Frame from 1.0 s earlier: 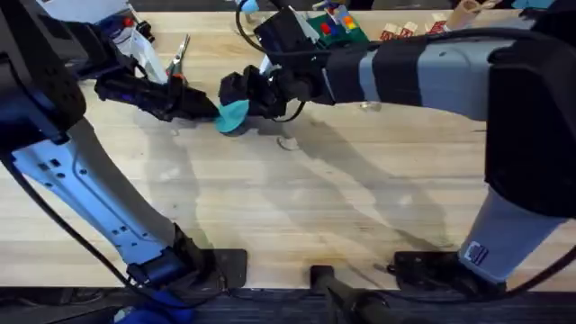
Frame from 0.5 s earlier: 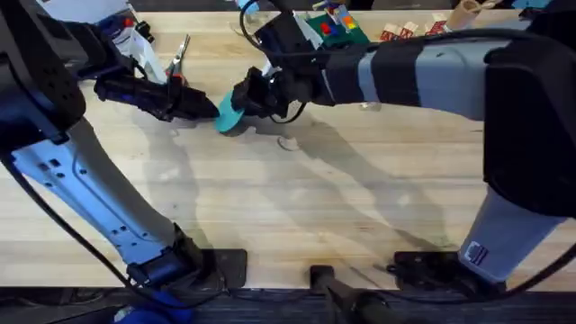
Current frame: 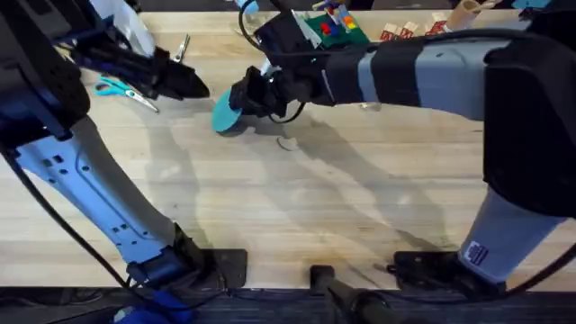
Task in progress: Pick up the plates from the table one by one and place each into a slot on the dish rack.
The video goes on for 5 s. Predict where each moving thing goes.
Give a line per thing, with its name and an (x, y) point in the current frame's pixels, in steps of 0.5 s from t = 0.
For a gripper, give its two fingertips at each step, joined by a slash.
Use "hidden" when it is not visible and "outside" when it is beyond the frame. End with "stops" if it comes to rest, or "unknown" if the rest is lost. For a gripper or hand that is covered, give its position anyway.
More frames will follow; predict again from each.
teal plate: (227, 110) (225, 79) (231, 58) (267, 49) (364, 13) (395, 9) (427, 5) (448, 6) (431, 25) (413, 44) (404, 54)
robot's left gripper: (207, 91)/(207, 91) (183, 59)/(183, 59) (155, 57)/(197, 51) (150, 59)/(193, 55) stops
robot's right gripper: (237, 107)/(237, 107) (240, 87)/(240, 87) (243, 54)/(243, 54) (278, 46)/(278, 46) (376, 5)/(376, 5) outside outside outside (434, 19)/(434, 19) (419, 41)/(419, 41) (414, 45)/(414, 45)

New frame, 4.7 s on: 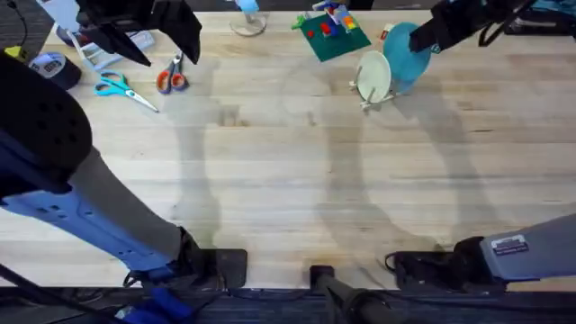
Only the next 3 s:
teal plate: (406, 52) (402, 55) (399, 58) (399, 63) (394, 69) stops
robot's right gripper: (415, 46)/(415, 46) (414, 43)/(414, 43) (406, 52)/(406, 52) (405, 55)/(407, 54) (403, 56)/(410, 53) (403, 54)/(412, 49) (428, 9)/outside

